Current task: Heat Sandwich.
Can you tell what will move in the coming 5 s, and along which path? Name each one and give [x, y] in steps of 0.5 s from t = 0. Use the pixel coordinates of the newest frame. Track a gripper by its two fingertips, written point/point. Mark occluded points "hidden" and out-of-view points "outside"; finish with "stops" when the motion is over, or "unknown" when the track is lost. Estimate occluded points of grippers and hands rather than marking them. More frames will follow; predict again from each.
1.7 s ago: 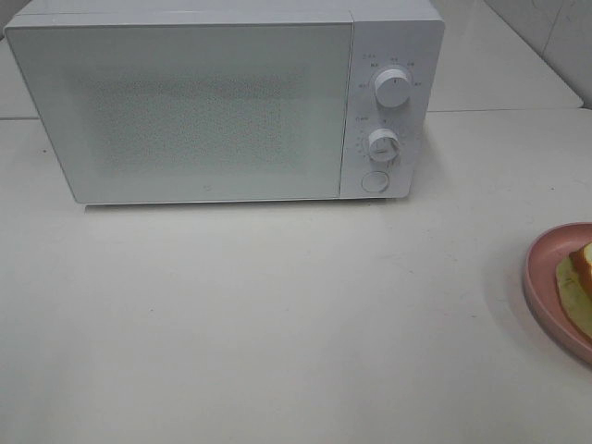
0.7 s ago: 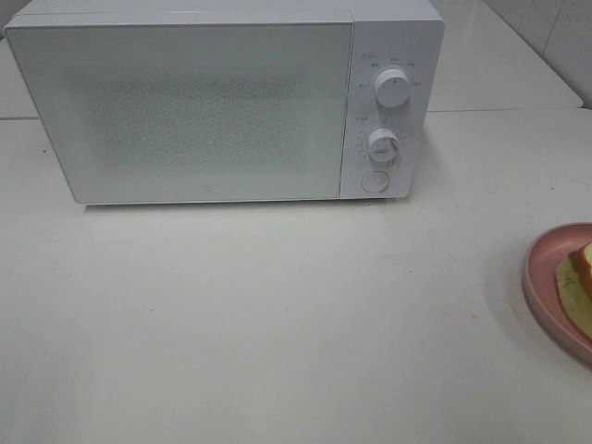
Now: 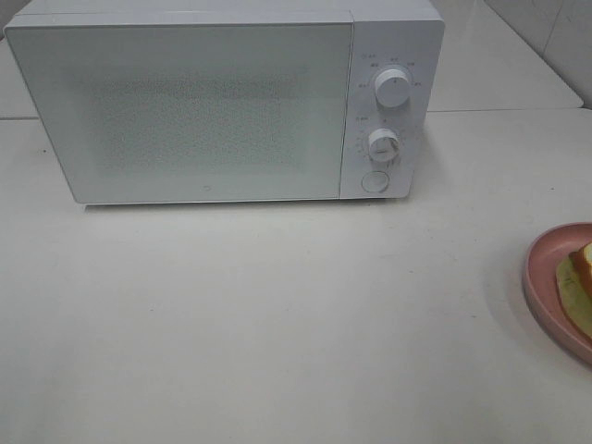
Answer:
black robot gripper: outside outside outside [479, 134]/[481, 142] [427, 169]/[431, 177] [401, 209]/[406, 211] [391, 224]/[395, 225] [404, 205]/[407, 208] [424, 194]/[426, 199] [424, 204]/[425, 211] [418, 214]/[419, 220]

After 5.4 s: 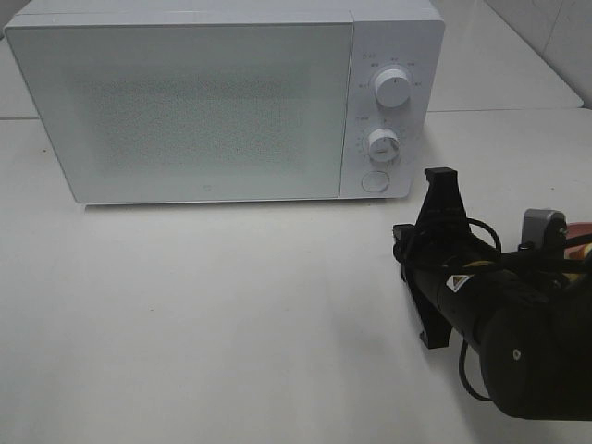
white microwave door: [189, 113] [189, 113] [189, 113] [189, 113] [189, 113] [189, 113] [183, 124] [151, 174] [104, 206] [96, 211] [96, 211]
black robot gripper: [397, 233]/[398, 240] [391, 200]/[392, 205] [387, 184]/[388, 190] [382, 182]/[383, 188] [378, 181]/[379, 186] [374, 179]/[375, 184] [373, 178]/[373, 182] stops

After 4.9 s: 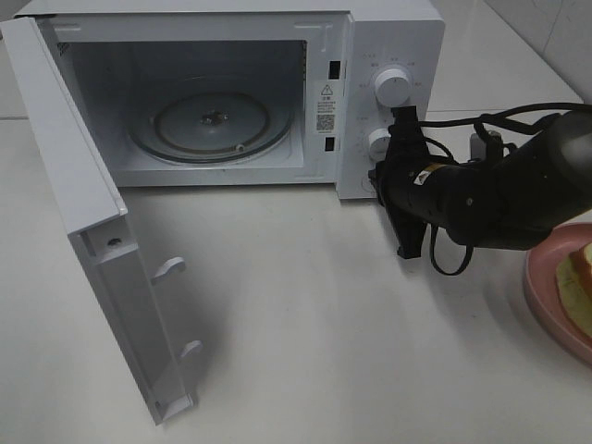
black robot gripper: [371, 173]/[372, 179] [364, 193]/[367, 198] [397, 232]/[402, 237] [441, 266]/[452, 268] [479, 287]/[511, 280] [491, 296]/[539, 283] [492, 303]/[548, 285] [491, 317]/[559, 293] [488, 328]/[561, 306] [502, 330]/[562, 312] [528, 327]/[564, 312]

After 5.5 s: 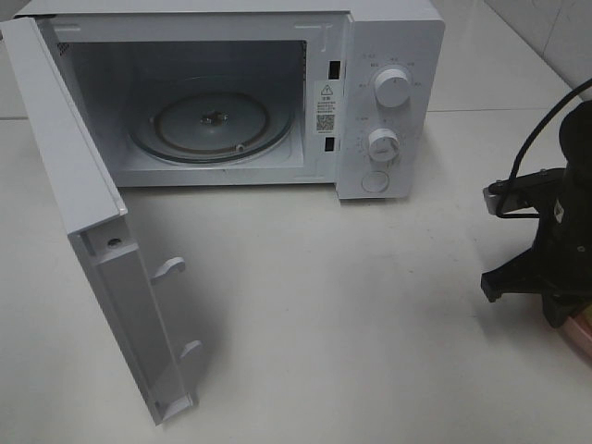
pink plate with sandwich: [590, 294] [590, 290] [590, 286] [590, 272] hidden [590, 257] [583, 255] [536, 257] [482, 251] [435, 248] [415, 245]
black robot gripper: [554, 324]/[565, 313] [553, 327]/[564, 316] [550, 336]/[561, 323] [543, 329]/[557, 314] [577, 334]/[585, 318] [590, 330]/[590, 310] [589, 314]/[590, 285] [564, 291]/[568, 253] [518, 269]/[521, 231] [475, 260]/[476, 223] [458, 256]/[458, 219]

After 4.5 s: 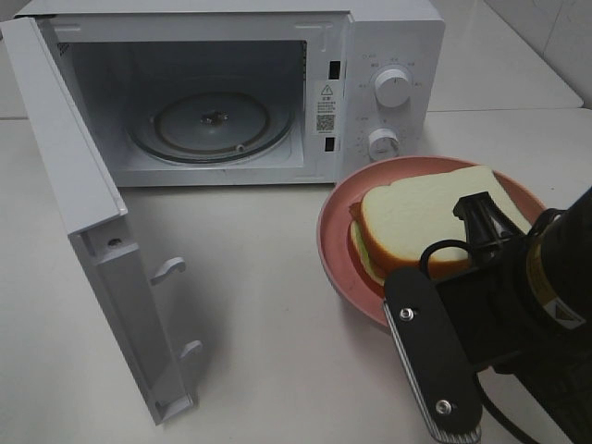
pink plate with sandwich: [435, 248] [415, 245] [408, 244] [400, 243] [392, 242] [355, 226] [313, 212] [280, 196] [253, 179] [228, 164] [212, 148]
black robot gripper: [475, 260]/[476, 223] [458, 256]/[458, 219] [455, 253]/[454, 215] [452, 250]/[450, 211] [450, 247]/[446, 207] [412, 226]/[406, 187] [370, 205]/[363, 169] [334, 186]/[328, 153] [304, 169]/[298, 137] [276, 151]/[270, 120] [257, 132]/[252, 102]

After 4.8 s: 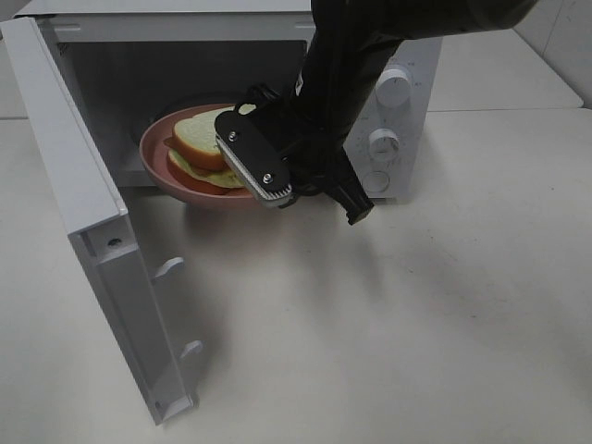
pink plate with sandwich: [216, 155] [205, 136] [203, 130] [199, 125] [197, 122] [198, 122] [201, 124] stops
black robot gripper: [264, 141]/[258, 110] [247, 119]/[242, 91] [239, 115]/[234, 88] [231, 109]/[227, 83] [228, 108]/[222, 82] [226, 111]/[221, 82] [228, 119]/[225, 83] [229, 127]/[228, 84] [241, 138]/[242, 80] [263, 155]/[267, 78] [295, 174]/[302, 78]

